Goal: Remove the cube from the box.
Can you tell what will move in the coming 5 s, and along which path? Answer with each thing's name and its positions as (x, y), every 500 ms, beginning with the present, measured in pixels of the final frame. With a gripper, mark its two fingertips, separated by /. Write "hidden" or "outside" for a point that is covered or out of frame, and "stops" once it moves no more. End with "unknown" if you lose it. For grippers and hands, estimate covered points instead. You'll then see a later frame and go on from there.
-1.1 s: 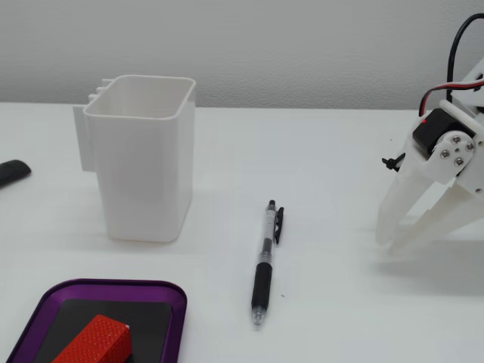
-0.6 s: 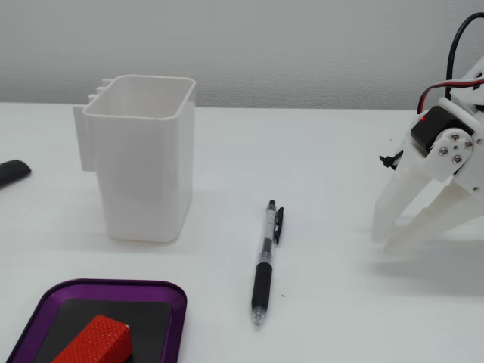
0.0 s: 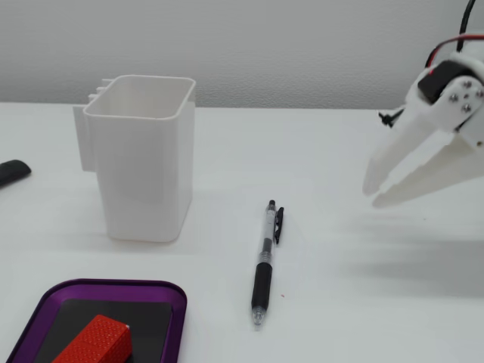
red block: (92, 352) (92, 352) (92, 352) (90, 351) (87, 349) (85, 349) (85, 349) (93, 348) (102, 348) (122, 298) (138, 178)
white gripper: (367, 194)/(374, 206) (296, 191)/(364, 215) (135, 217)/(222, 263) (100, 259)/(187, 298) (65, 301)/(152, 333) (39, 335)/(124, 361) (47, 332)/(128, 360) (61, 336)/(129, 359) (76, 342)/(130, 359) (98, 296)/(151, 308) (108, 178)/(172, 182)

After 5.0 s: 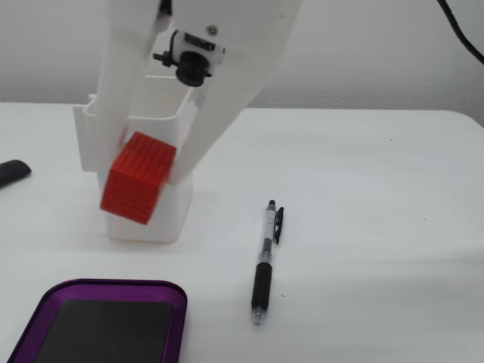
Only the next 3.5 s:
red block: (138, 178) (349, 188) (386, 259) (378, 275) (387, 275) stops
white gripper: (108, 178)/(172, 182) (319, 180)/(374, 180) (362, 250)/(406, 253) (351, 256)/(397, 263) (340, 195)/(400, 217) (352, 95)/(390, 141) (370, 160)/(393, 187) (387, 225)/(396, 233)

